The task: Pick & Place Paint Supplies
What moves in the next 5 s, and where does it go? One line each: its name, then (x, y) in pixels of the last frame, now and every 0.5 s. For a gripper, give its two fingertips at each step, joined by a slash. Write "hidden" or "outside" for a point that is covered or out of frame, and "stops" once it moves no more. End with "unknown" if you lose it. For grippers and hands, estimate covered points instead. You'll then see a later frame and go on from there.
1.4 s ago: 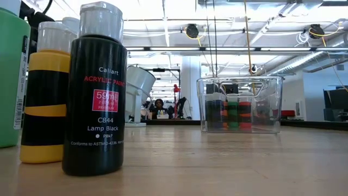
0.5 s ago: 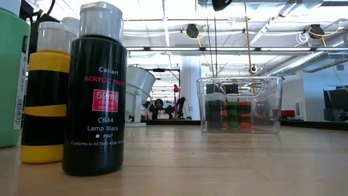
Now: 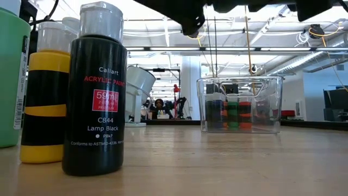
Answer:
black paint bottle: (96, 91) (96, 91) (96, 91) (106, 85) (157, 55) (208, 24) (240, 23) (242, 67) (244, 111) stops
robot's right gripper: outside/(142, 3) outside/(124, 27) outside/(124, 36) (113, 35)/(109, 62) (112, 50)/(110, 59) outside (242, 13)/(240, 15) (240, 60)/(241, 60) (237, 81)/(239, 80) (234, 88)/(237, 87) (223, 55)/(226, 56)

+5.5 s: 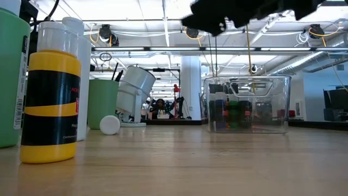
yellow paint bottle with black stripes: (52, 95) (52, 95) (52, 95) (52, 95) (52, 95) (80, 56) (180, 11) (213, 45) (226, 97) (230, 109) (233, 112)
robot's right gripper: (196, 14)/(189, 23) (105, 0)/(104, 25) (75, 16)/(81, 46) (64, 64)/(71, 83) (53, 67)/(61, 81) (58, 44)/(61, 55) outside (219, 53)/(220, 54) (219, 80)/(221, 80) (218, 86)/(221, 85) (212, 72)/(215, 71)

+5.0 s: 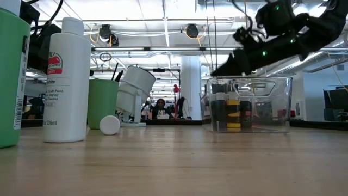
robot's left gripper: (97, 72)/(97, 72) (96, 73)/(96, 73) (97, 68)/(97, 67) (92, 16)/(91, 15) outside outside outside outside (35, 51)/outside (39, 67)/outside (30, 65)/outside
robot's right gripper: (212, 72)/(215, 71) (203, 8)/(200, 12) (249, 5)/(249, 5) (261, 25)/(261, 25) (264, 29)/(264, 29) (264, 25)/(264, 25) (264, 30)/(264, 31) (264, 38)/(264, 39) (264, 42)/(264, 42) stops

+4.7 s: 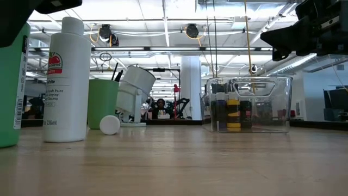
white paint bottle with black stripes: hidden hidden hidden hidden (98, 18) (216, 53) (216, 101) (211, 110) stops
robot's left gripper: (38, 67)/outside (23, 64)/outside (14, 64)/outside outside outside (209, 30)/(213, 27) (215, 77)/(219, 77) (205, 84)/(209, 85) (207, 87)/(212, 88) (206, 86)/(215, 87) (172, 47)/(181, 44)
robot's right gripper: (264, 42)/(264, 42) (264, 42)/(264, 42) (264, 42)/(264, 42) (264, 42)/(264, 42) (264, 38)/(264, 39) (279, 18)/(278, 18) (279, 15)/(278, 15) stops

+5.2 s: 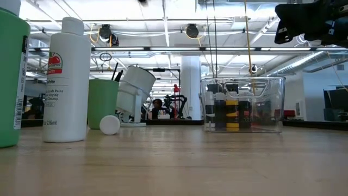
large green paint bottle: (8, 75) (8, 75) (8, 75) (9, 75) (10, 75) (10, 75) (18, 75) (18, 75) (18, 75) (22, 75) (23, 75)
robot's left gripper: (145, 14)/(149, 10) outside outside outside outside outside outside outside outside outside outside
robot's right gripper: (279, 16)/(278, 16) (278, 25)/(277, 25) (277, 26)/(277, 27) (277, 28)/(277, 28) (277, 28)/(277, 28) (277, 29)/(277, 30) (277, 28)/(277, 28) (275, 24)/(275, 24) stops

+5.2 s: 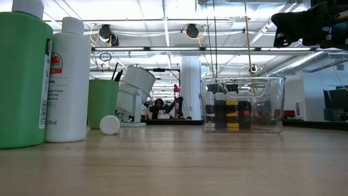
purple paint bottle with black stripes: hidden (216, 29) (218, 78) (218, 101) (220, 111) stops
robot's left gripper: outside outside (218, 70)/(223, 68) (215, 88)/(221, 87) (213, 92)/(223, 91) (174, 31)/(181, 27) outside outside outside outside outside
robot's right gripper: (275, 25)/(275, 25) (275, 22)/(275, 22) (272, 12)/(271, 12) (272, 9)/(272, 9) (272, 10)/(272, 10) (272, 13)/(271, 13) (271, 14)/(271, 15) (271, 17)/(271, 17) stops

